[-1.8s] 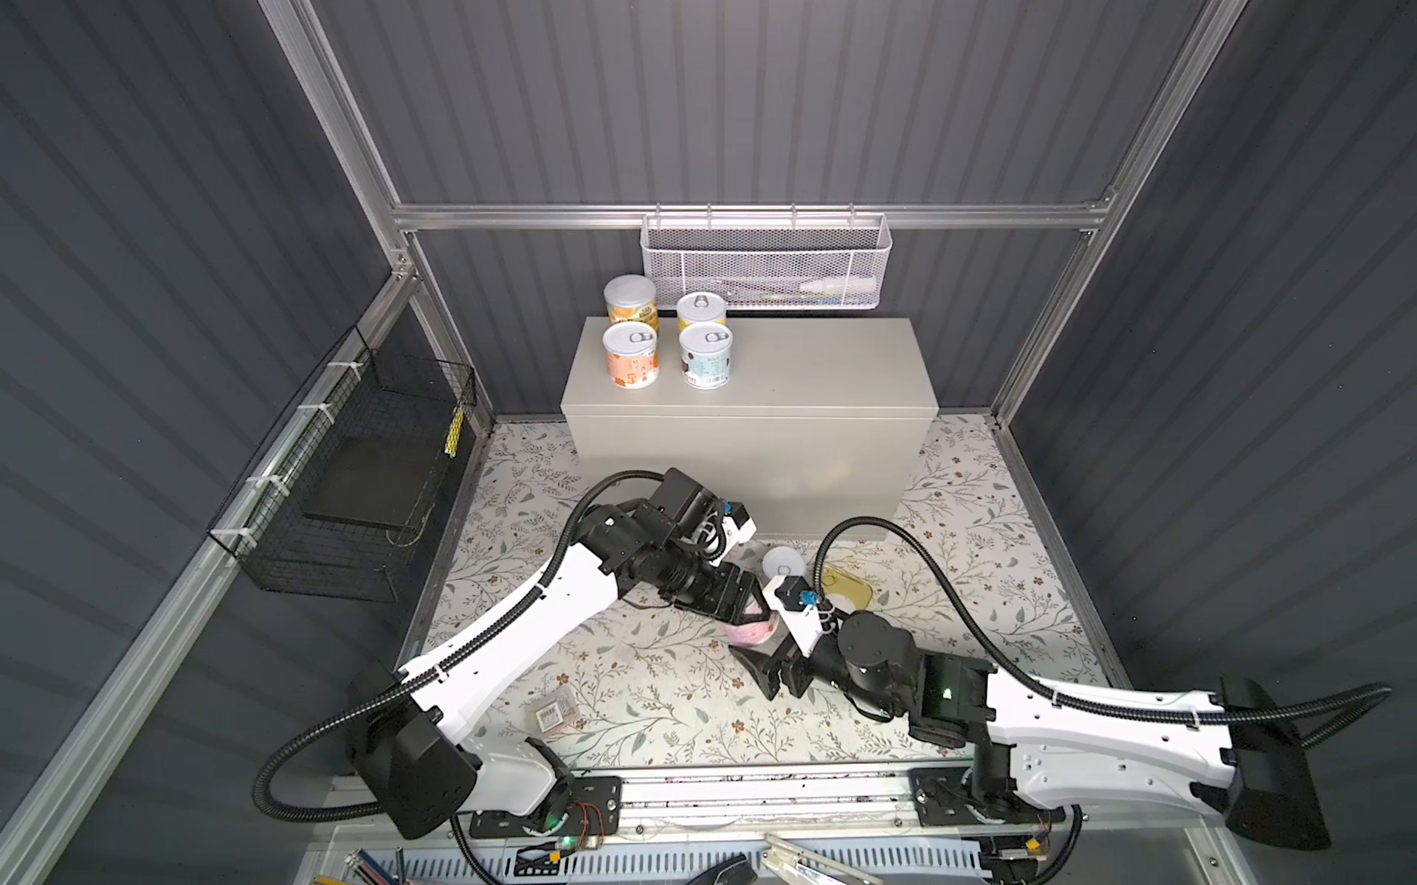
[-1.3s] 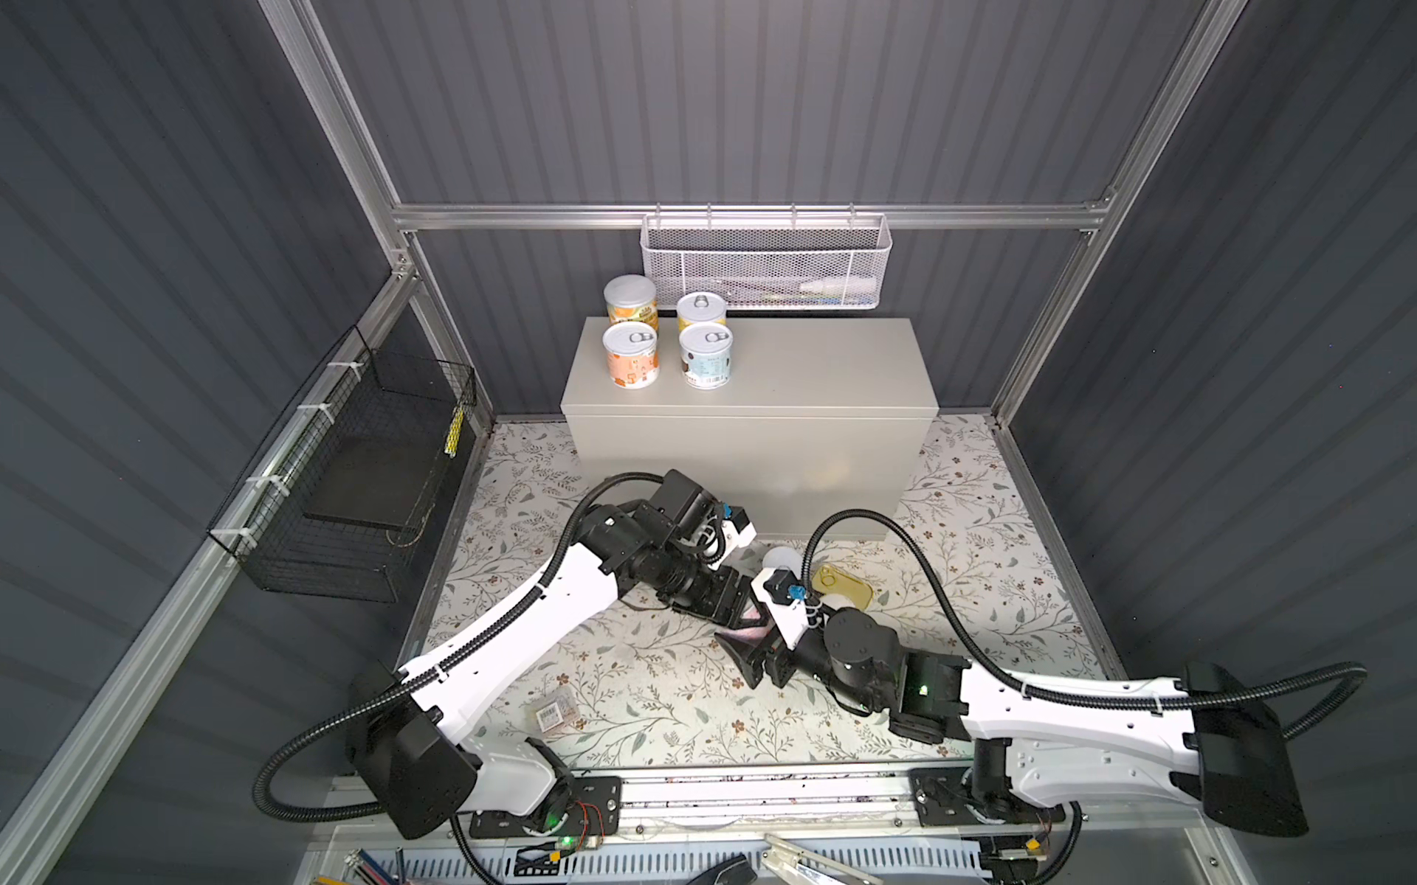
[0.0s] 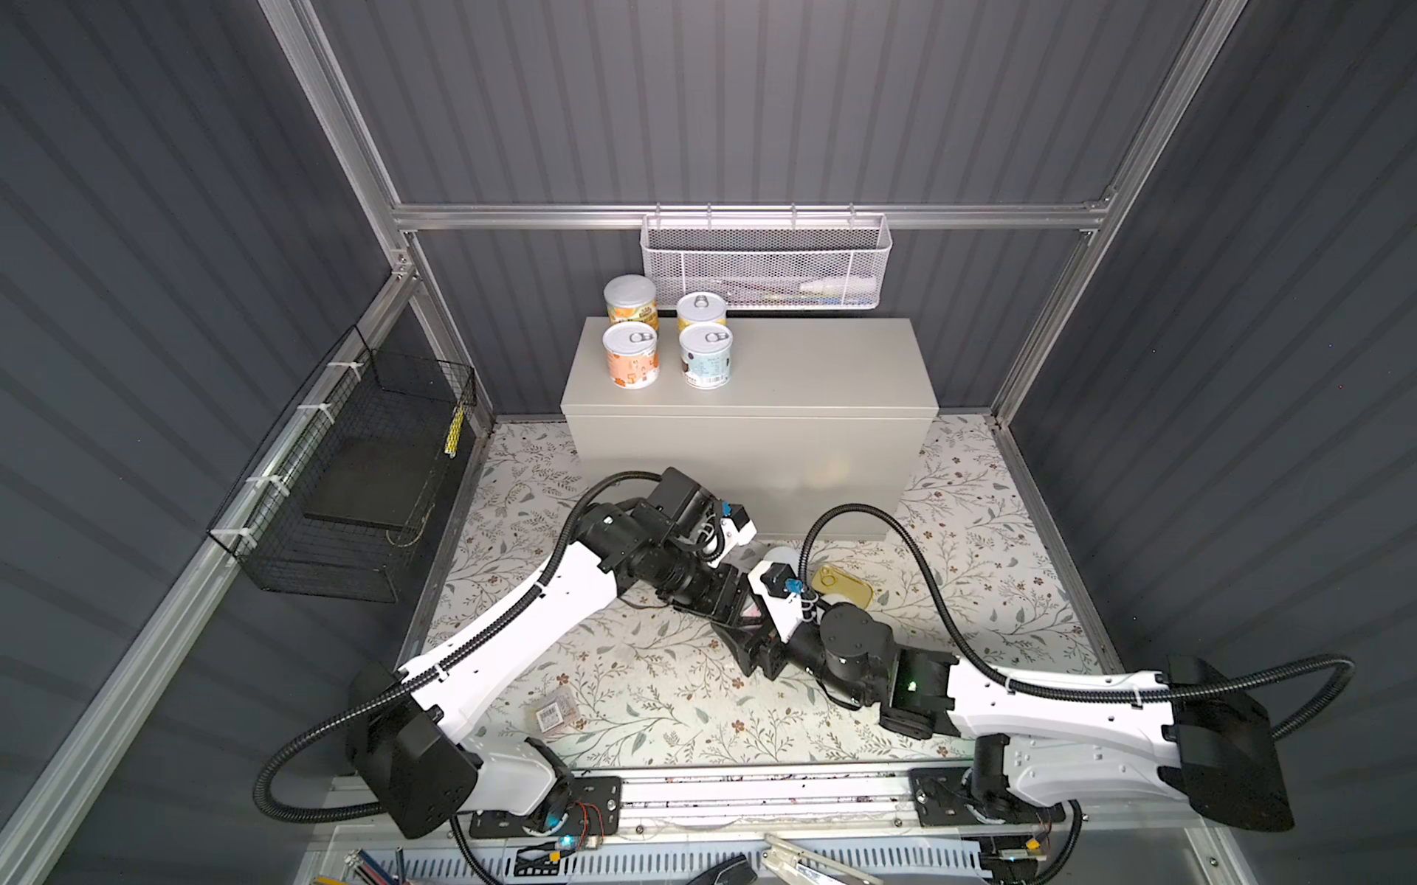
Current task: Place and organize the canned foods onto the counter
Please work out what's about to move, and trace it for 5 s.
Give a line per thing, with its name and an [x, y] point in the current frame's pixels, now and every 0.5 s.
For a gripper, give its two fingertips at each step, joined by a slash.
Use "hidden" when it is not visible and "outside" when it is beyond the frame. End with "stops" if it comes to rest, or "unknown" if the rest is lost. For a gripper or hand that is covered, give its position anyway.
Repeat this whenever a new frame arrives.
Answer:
pink can: [746, 617] [747, 617] [748, 617] [755, 613] [762, 609] [777, 602] [792, 598] [795, 579] [798, 494] [805, 377] [787, 323]
robot's left gripper: [730, 610]/[767, 621] [729, 601]/[766, 612] [730, 600]/[767, 610] [728, 598]/[769, 609] [720, 589]/[769, 601] [686, 565]/[741, 579] [641, 576]/[700, 583] [623, 608]/[682, 609] [610, 619]/[669, 618] stops
robot's right gripper: [713, 623]/[750, 582] [713, 620]/[751, 580] [715, 617]/[752, 578] [716, 615]/[751, 577] [731, 614]/[766, 579] [753, 607]/[791, 577] [769, 608]/[808, 583] [772, 597]/[813, 572] [766, 518]/[809, 497] [780, 382]/[826, 370] [756, 321]/[798, 313]

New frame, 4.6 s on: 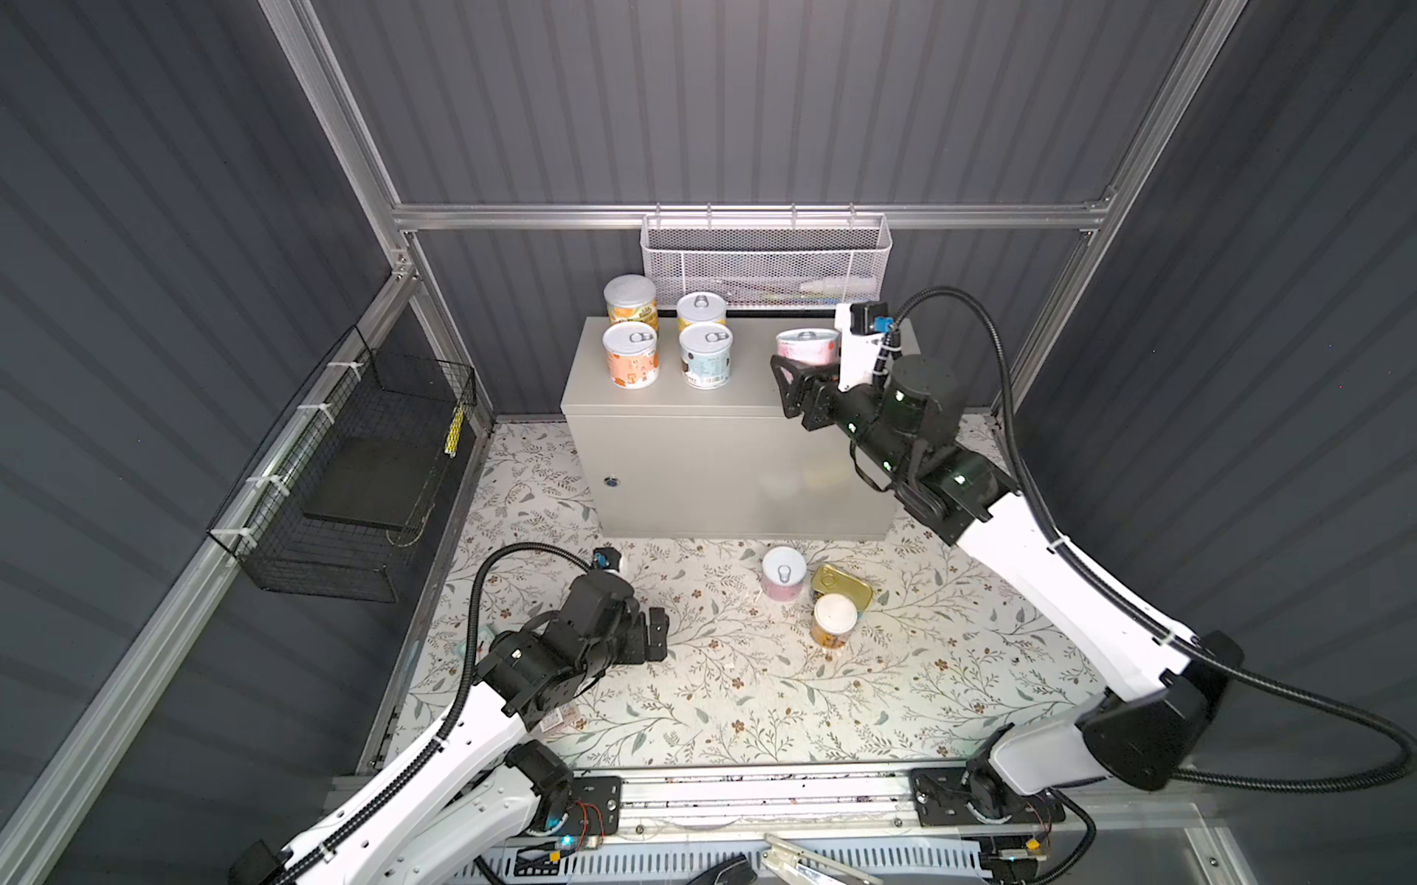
pink can: [806, 354] [782, 321] stops
robot's left gripper: [608, 622]/[667, 621] [614, 616]/[672, 616] [616, 614]/[674, 612] [606, 617]/[666, 611] [616, 630]/[674, 629] [656, 638]/[713, 639] [744, 627]/[802, 637] [801, 616]/[858, 629] [815, 607]/[867, 622] [812, 606]/[859, 622] [811, 607]/[847, 620]
robot's right gripper: [773, 359]/[820, 349] [751, 324]/[792, 317] [740, 304]/[790, 296] [832, 329]/[888, 314] [869, 503]/[913, 495] [889, 548]/[934, 546] [889, 589]/[934, 591] [891, 601]/[934, 603] stops

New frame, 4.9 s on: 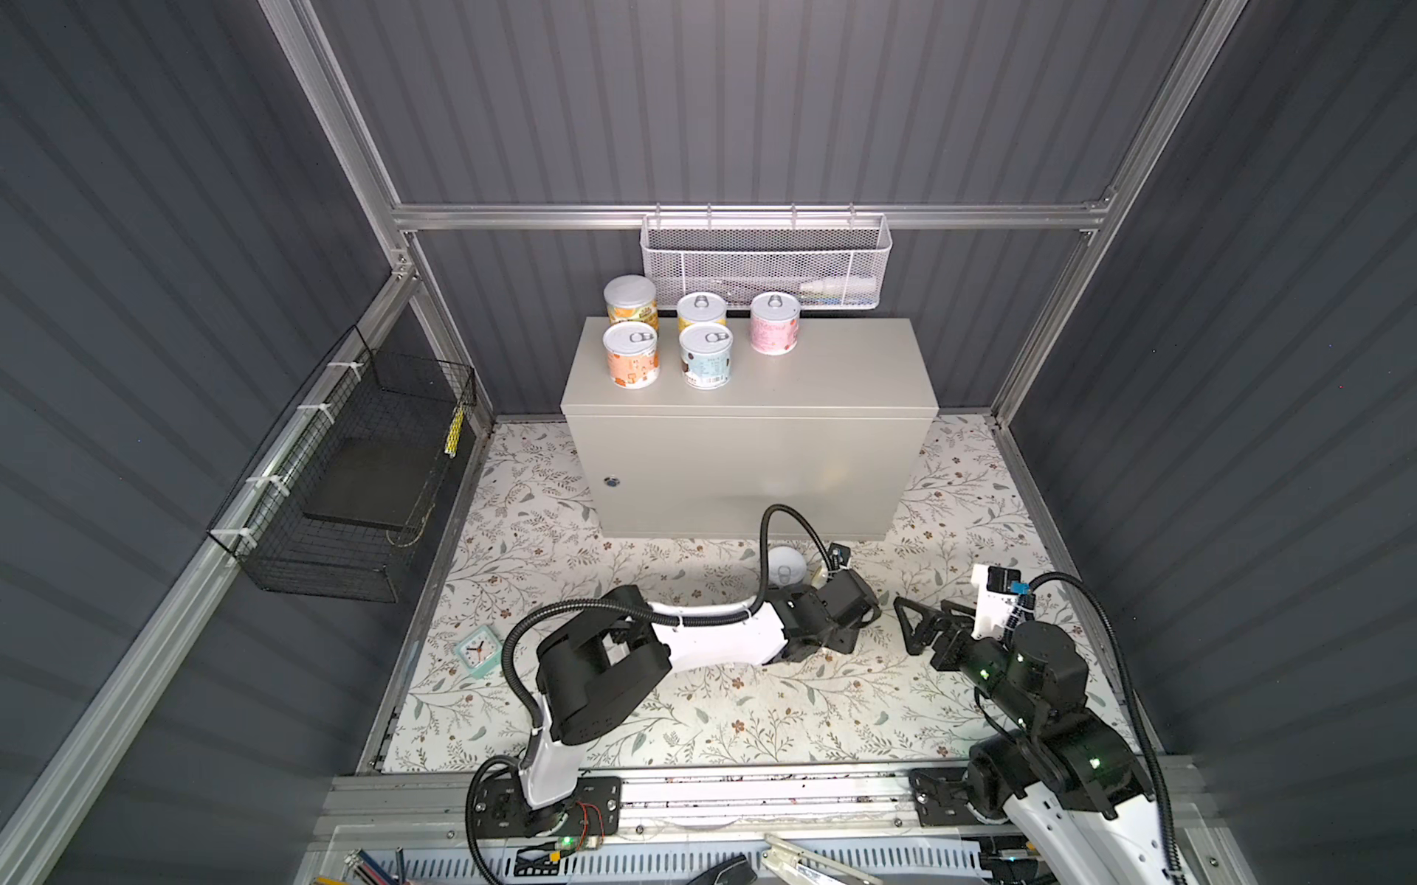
orange fruit can with white lid: hidden hidden hidden hidden [736, 609] [760, 611] [764, 614] [766, 617] [767, 616] stops
robot's left gripper: [814, 605]/[851, 618] [783, 599]/[822, 611] [719, 584]/[759, 590] [713, 586]/[752, 591] [719, 595]/[757, 598] [746, 597]/[783, 601] [752, 597]/[788, 601] [750, 604]/[786, 608] [751, 607]/[786, 610] [753, 604]/[788, 604] [755, 600]/[791, 598]
robot's right gripper: [896, 600]/[941, 605] [892, 600]/[939, 604] [851, 620]/[897, 608] [813, 649]/[857, 615] [798, 659]/[844, 619] [793, 656]/[836, 617] [777, 667]/[814, 625] [775, 647]/[811, 607] [761, 647]/[794, 604] [751, 631]/[784, 592] [747, 621]/[780, 586]

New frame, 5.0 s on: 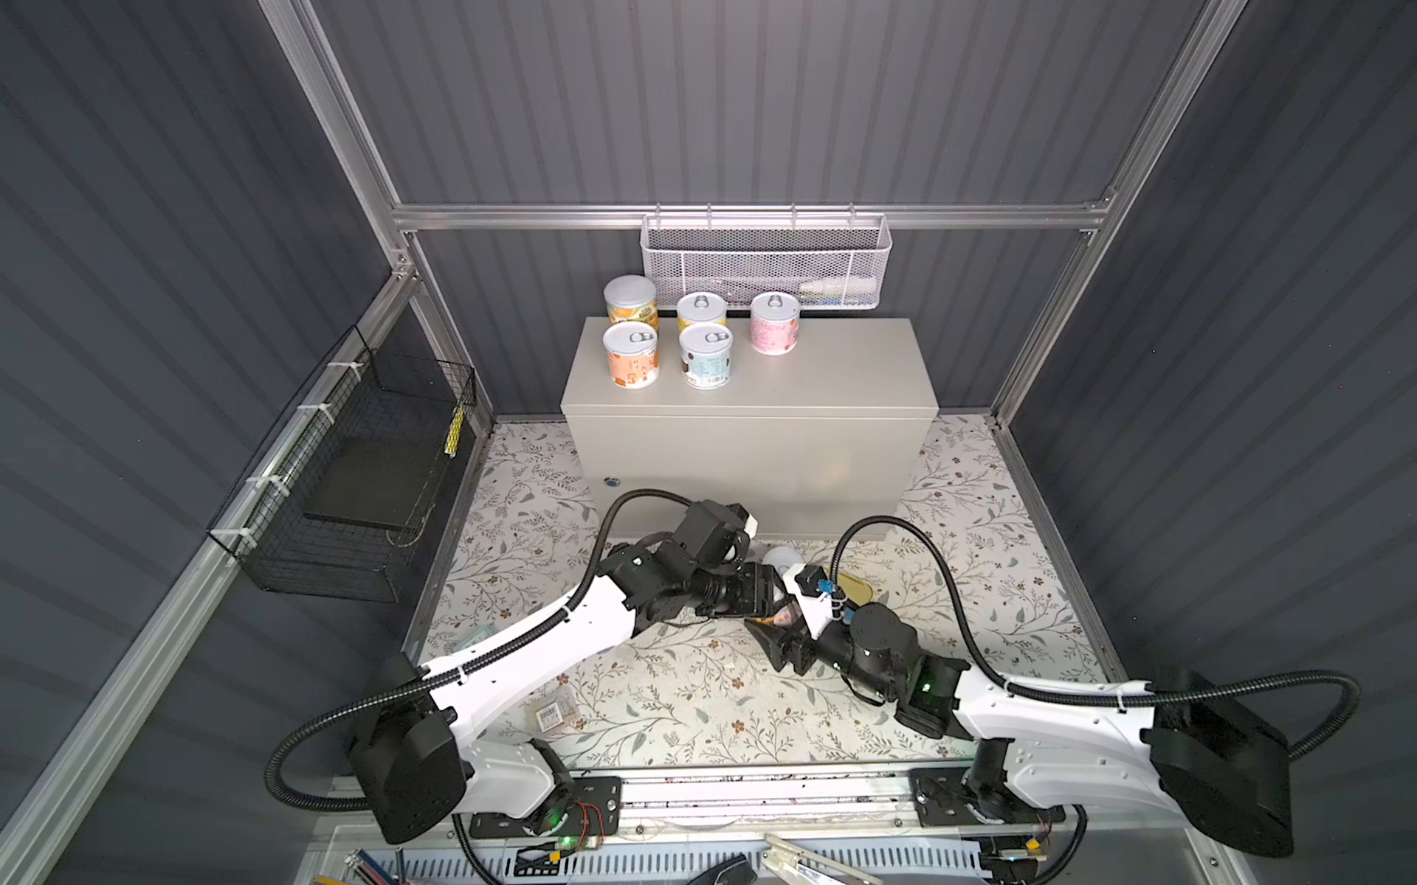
orange fruit can with white lid: [773, 608] [777, 604] [784, 604] [790, 602] [794, 596] [807, 558] [814, 492] [823, 410] [803, 371] [767, 367] [770, 363]
robot's left gripper: [755, 600]/[790, 598] [759, 597]/[800, 592] [747, 591]/[800, 586] [694, 575]/[752, 573] [647, 603]/[706, 609] [646, 606]/[700, 626] [670, 597]/[719, 626] stops
robot's right gripper: [746, 621]/[781, 586] [754, 613]/[784, 584] [767, 612]/[797, 587] [769, 619]/[798, 595] [774, 612]/[805, 587] [785, 579]/[817, 557] [783, 503]/[822, 482] [798, 416]/[841, 401] [778, 373]/[820, 359] [752, 335]/[793, 322] [753, 365]/[802, 348]

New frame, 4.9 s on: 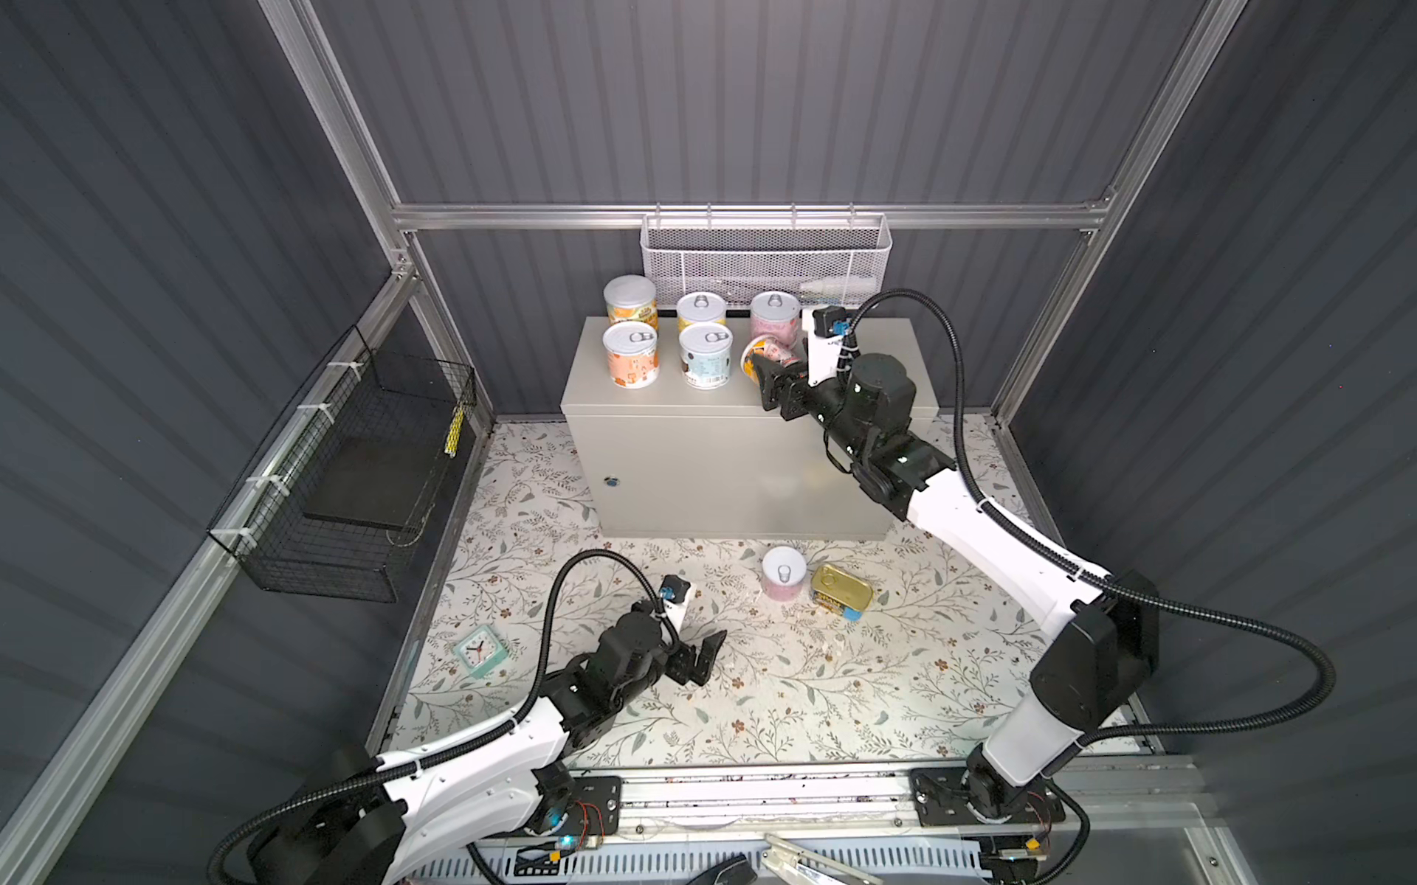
orange fruit can with white lid: [770, 363] [768, 363] [772, 367] [808, 400] [800, 456] [778, 515] [766, 534] [755, 537] [742, 534] [731, 539] [731, 536]
robot's left gripper: [676, 606]/[724, 634] [677, 604]/[725, 633] [676, 604]/[724, 632] [667, 599]/[718, 622] [668, 567]/[719, 569] [707, 575]/[742, 566] [713, 564]/[747, 555] [710, 542]/[739, 533] [708, 548]/[735, 536] [715, 544]/[736, 533] [711, 533]/[728, 523]
robot's right gripper: [752, 357]/[801, 342] [745, 377]/[788, 357] [744, 374]/[779, 356] [782, 411]/[818, 392] [783, 490]/[816, 459] [753, 544]/[783, 509] [748, 547]/[778, 514] [730, 553]/[759, 521] [716, 549]/[744, 519] [704, 556]/[731, 525] [701, 553]/[728, 522]

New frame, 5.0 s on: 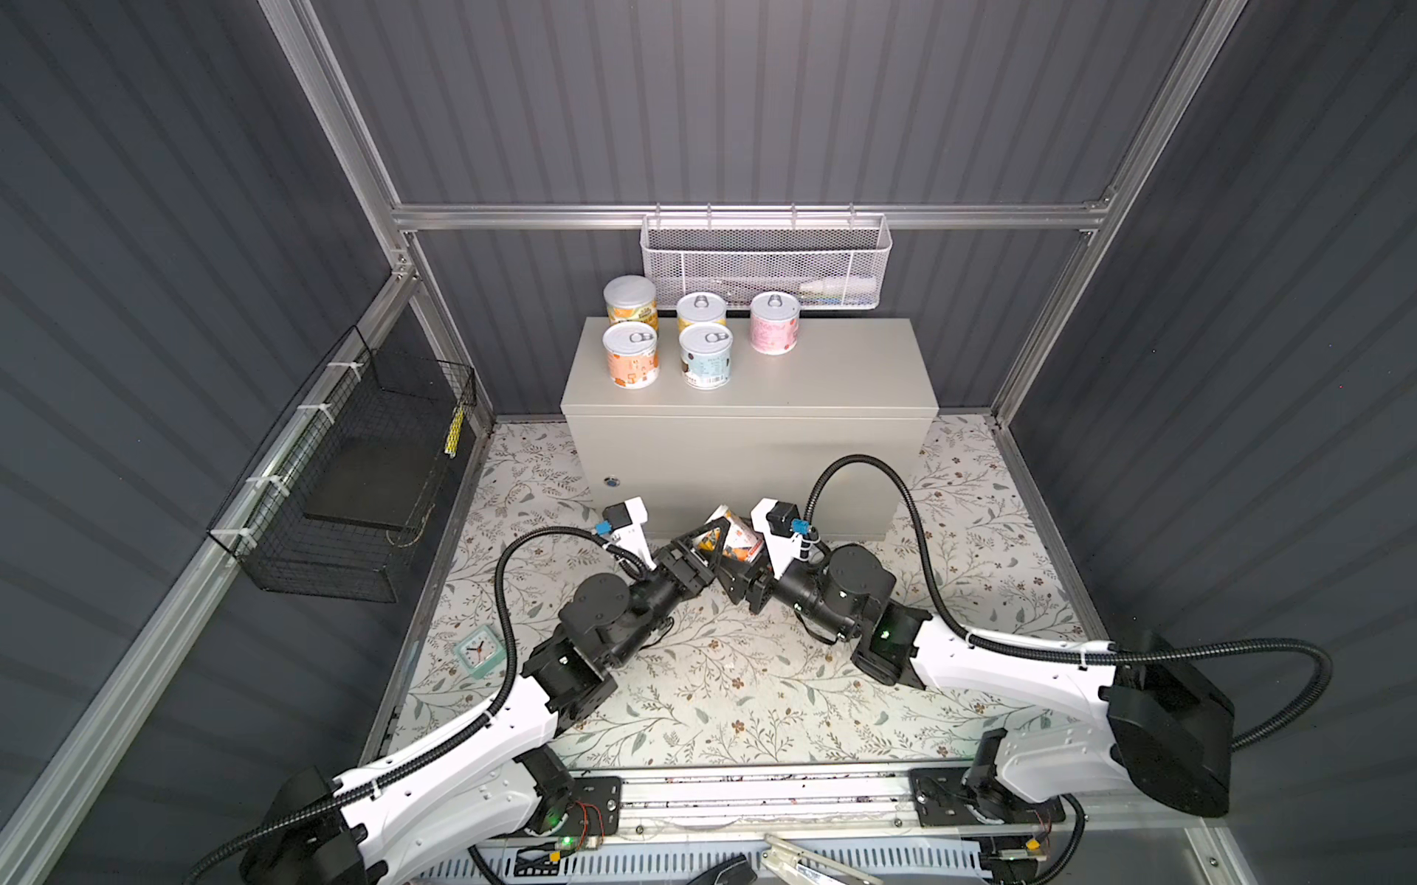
orange fruit can with white lid: [731, 535] [735, 531] [737, 538] [736, 539] [740, 531] [746, 516] [782, 460] [808, 387] [806, 367] [797, 361] hidden
robot's left gripper: [710, 533]/[728, 523] [714, 525]/[737, 518] [718, 528]/[747, 525] [714, 526]/[747, 526] [712, 519]/[746, 522] [723, 499]/[760, 502] [761, 440]/[801, 448] [786, 367]/[831, 378] [780, 345]/[827, 359] [770, 336]/[814, 349] [750, 328]/[815, 345]
robot's right gripper: [700, 554]/[727, 523] [704, 548]/[731, 517] [700, 556]/[732, 519] [695, 561]/[736, 517] [713, 570]/[755, 524] [765, 583]/[810, 540] [819, 590]/[867, 553] [836, 600]/[885, 567] [840, 608]/[886, 576] [851, 615]/[895, 585] [858, 627]/[901, 598]

